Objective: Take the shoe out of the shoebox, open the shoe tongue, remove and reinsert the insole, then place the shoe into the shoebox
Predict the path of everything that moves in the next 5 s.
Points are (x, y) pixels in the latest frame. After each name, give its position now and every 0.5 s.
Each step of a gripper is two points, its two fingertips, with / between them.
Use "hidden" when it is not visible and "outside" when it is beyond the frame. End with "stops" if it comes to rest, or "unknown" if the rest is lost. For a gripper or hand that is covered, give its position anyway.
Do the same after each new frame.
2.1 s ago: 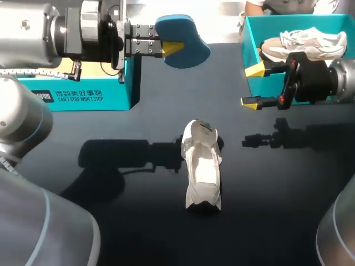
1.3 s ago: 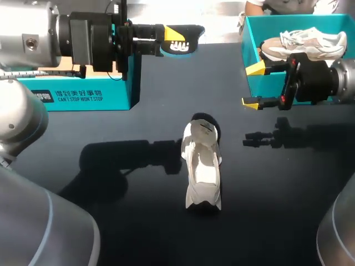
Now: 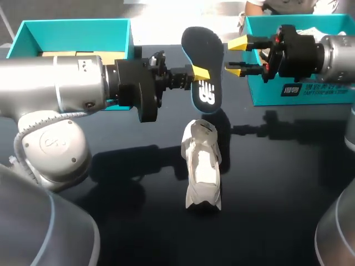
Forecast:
black and blue insole: (203, 68) (209, 68) (215, 69) (216, 74) (215, 84) (213, 87) (209, 89) (206, 91) stops
robot's left gripper: (208, 78)/(207, 79) (221, 78)/(221, 79) (222, 79)/(222, 80) (219, 82)/(209, 102) (206, 63)/(186, 92) (211, 54)/(182, 81) (215, 53)/(179, 73) (217, 53)/(178, 64) (221, 58)/(183, 58) (223, 59)/(187, 53) (220, 54)/(183, 53)
robot's right gripper: (227, 50)/(224, 67) (218, 50)/(216, 62) (216, 55)/(215, 57) (215, 66)/(215, 68) (213, 75)/(213, 77) (208, 77)/(208, 78) (203, 79)/(203, 81) stops

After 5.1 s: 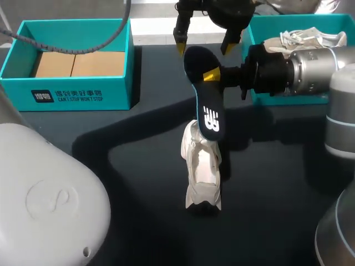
black and blue insole: (206, 91) (208, 91) (210, 91) (210, 88) (210, 84) (210, 82) (207, 86) (207, 87) (203, 88) (201, 90) (199, 91)
robot's left gripper: (219, 54)/(182, 55) (214, 49)/(175, 58) (209, 49)/(170, 64) (206, 45)/(172, 67) (199, 47)/(172, 74) (191, 60)/(171, 86) (189, 68)/(183, 84) (191, 64)/(190, 76) (191, 63)/(189, 74) (196, 63)/(195, 69) (197, 65)/(195, 73)
robot's right gripper: (203, 81)/(203, 82) (205, 81)/(205, 83) (206, 81)/(206, 82) (208, 79)/(208, 80) (205, 75)/(205, 76) (207, 71)/(207, 72) (202, 76)/(202, 77) (203, 76)/(203, 77) (199, 78)/(199, 79) (194, 79)/(194, 80) (195, 78)/(195, 79)

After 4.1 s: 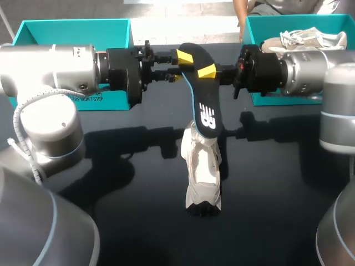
black and blue insole: (202, 89) (201, 90) (199, 91) (198, 93) (198, 100) (202, 112) (206, 120) (206, 121) (207, 122) (211, 124) (214, 123)
robot's left gripper: (192, 63)/(189, 73) (197, 64)/(196, 70) (197, 66)/(194, 73) (196, 71)/(196, 73) (196, 75)/(196, 76) (200, 92)/(200, 94) (203, 97)/(203, 99) (203, 97)/(203, 100) (206, 102)/(206, 104) (208, 117)/(208, 120) (214, 127)/(214, 129)
robot's right gripper: (197, 78)/(197, 79) (194, 79)/(194, 80) (195, 78)/(195, 80) (194, 81)/(194, 82) (201, 75)/(199, 87) (225, 67)/(218, 88) (231, 67)/(224, 83) (238, 79)/(229, 83) (241, 83)/(230, 76) (247, 99)/(235, 80) (249, 107)/(239, 83)

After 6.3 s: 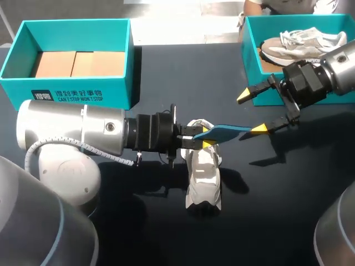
black and blue insole: (221, 134) (221, 134) (221, 134) (221, 134) (224, 141) (227, 148) (228, 153) (230, 159) (231, 165) (229, 170) (224, 175)
robot's left gripper: (215, 140)/(215, 143) (216, 141)/(216, 143) (216, 141)/(216, 143) (216, 141)/(216, 143) (219, 142)/(219, 145) (223, 145)/(223, 147) (223, 147)/(223, 150) (224, 154)/(223, 156) (224, 158)/(224, 160) (223, 163)/(223, 165) (221, 167)/(221, 169)
robot's right gripper: (250, 133)/(238, 106) (250, 133)/(239, 106) (250, 133)/(239, 106) (250, 133)/(239, 106) (251, 137)/(239, 110) (250, 155)/(237, 128) (250, 158)/(237, 130) (245, 173)/(235, 146) (241, 181)/(233, 153) (236, 185)/(230, 157) (235, 185)/(229, 157)

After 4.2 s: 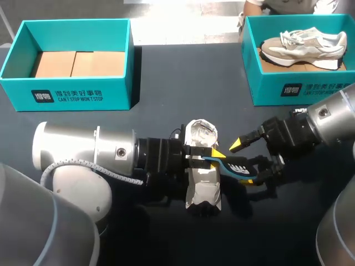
black and blue insole: (231, 167) (228, 173) (221, 177) (214, 181) (210, 181) (206, 178) (207, 177) (207, 182) (208, 183) (209, 183) (209, 179)
robot's left gripper: (224, 160)/(224, 162) (221, 166)/(221, 168) (219, 169)/(219, 172) (214, 173)/(214, 175) (210, 175)/(210, 177) (206, 172)/(206, 174) (206, 170)/(206, 172) (207, 164)/(206, 176) (208, 165)/(207, 176) (208, 169)/(208, 179) (209, 175)/(209, 178)

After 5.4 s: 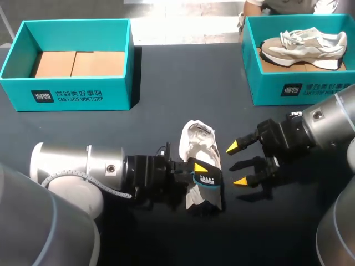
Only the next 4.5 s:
black and blue insole: (206, 172) (206, 167) (205, 171) (205, 165) (204, 164) (204, 163) (204, 162) (204, 162) (203, 164) (202, 164)
robot's left gripper: (206, 174)/(206, 176) (206, 169)/(206, 172) (207, 167)/(207, 175) (210, 170)/(210, 172) (208, 171)/(208, 173) (209, 168)/(209, 176) (211, 175)/(211, 177) (211, 169)/(211, 174) (210, 175)/(211, 181) (209, 176)/(210, 179)

